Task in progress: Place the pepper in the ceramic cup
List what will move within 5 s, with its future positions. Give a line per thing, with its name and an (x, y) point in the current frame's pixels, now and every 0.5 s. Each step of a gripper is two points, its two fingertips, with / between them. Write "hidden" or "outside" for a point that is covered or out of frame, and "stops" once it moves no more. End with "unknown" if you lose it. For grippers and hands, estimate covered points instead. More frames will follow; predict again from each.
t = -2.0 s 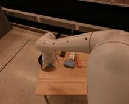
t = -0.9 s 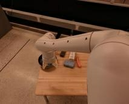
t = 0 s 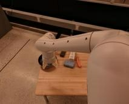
robot's right gripper: (45, 68)/(58, 67) (45, 68)/(58, 67) (45, 65)/(57, 64) (45, 61)/(58, 60) (48, 62)/(60, 60) (61, 59)/(72, 59) (62, 58)/(73, 58) (60, 58)/(72, 58) (49, 64)/(60, 62) (49, 64)/(61, 62) (53, 61)/(64, 60)

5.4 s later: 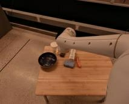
red pepper: (79, 62) (79, 62) (79, 62) (79, 62) (79, 62) (79, 62) (79, 62) (79, 62) hidden hidden (78, 55)
robot's right gripper: (57, 54)/(68, 54) (63, 52)/(74, 53) (65, 53)/(76, 54) (71, 52)/(81, 53) (76, 56)/(86, 58) (79, 57)/(89, 60) (78, 59)/(87, 62) (75, 60)/(84, 63) (75, 63)/(83, 65) (78, 63)/(80, 63) (78, 58)/(79, 58)

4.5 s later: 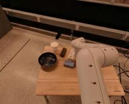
red pepper: hidden (78, 55) (76, 47) (72, 41) (70, 37) (69, 34) (63, 34) (58, 34) (58, 33) (56, 36) (54, 37)
robot's right gripper: (78, 63)/(80, 63) (78, 58)/(79, 58) (76, 46)/(77, 46) (71, 41)/(72, 41) (70, 39)/(71, 39) (67, 35)/(68, 34) (62, 34)/(63, 34) (57, 35)/(58, 35) (56, 35)/(57, 35) (55, 37)/(56, 37) (53, 37)/(54, 37)

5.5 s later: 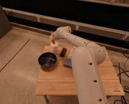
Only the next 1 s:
robot's right gripper: (52, 39)/(53, 39) (49, 39)/(55, 38) (49, 40)/(56, 38)

